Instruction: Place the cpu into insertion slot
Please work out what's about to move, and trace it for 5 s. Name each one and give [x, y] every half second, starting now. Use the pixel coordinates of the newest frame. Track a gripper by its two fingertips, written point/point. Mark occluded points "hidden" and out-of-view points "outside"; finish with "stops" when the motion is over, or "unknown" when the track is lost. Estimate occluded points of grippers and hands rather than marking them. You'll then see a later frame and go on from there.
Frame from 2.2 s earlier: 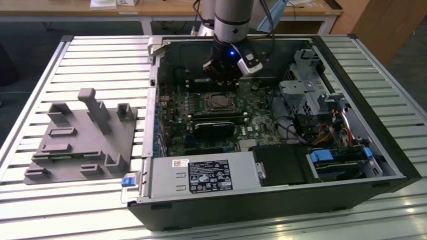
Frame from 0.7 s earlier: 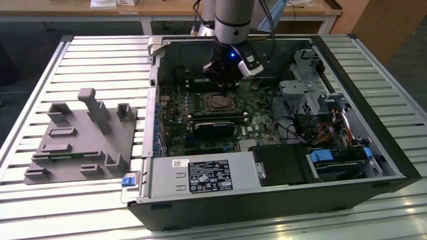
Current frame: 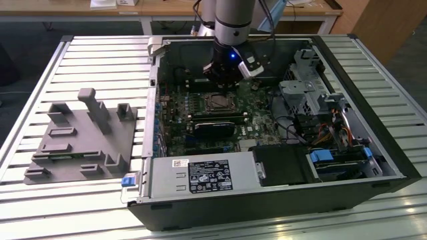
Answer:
gripper: [224, 93]/[224, 93] [224, 92]/[224, 92] [224, 89]/[224, 89] [225, 87]/[225, 87] [225, 88]/[225, 88] [226, 93]/[226, 93] [226, 94]/[226, 94] [226, 95]/[226, 95] [227, 99]/[227, 99] [228, 102]/[227, 102] [227, 104]/[226, 104]

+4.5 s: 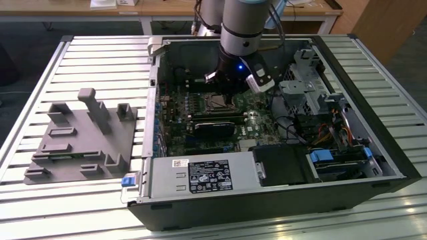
gripper: [228, 102]/[227, 102] [227, 104]/[226, 104] [220, 105]/[220, 105] [219, 107]/[219, 107] [217, 107]/[217, 107] [215, 108]/[215, 108] [215, 110]/[214, 110] [214, 111]/[214, 111] [211, 111]/[211, 111] stops

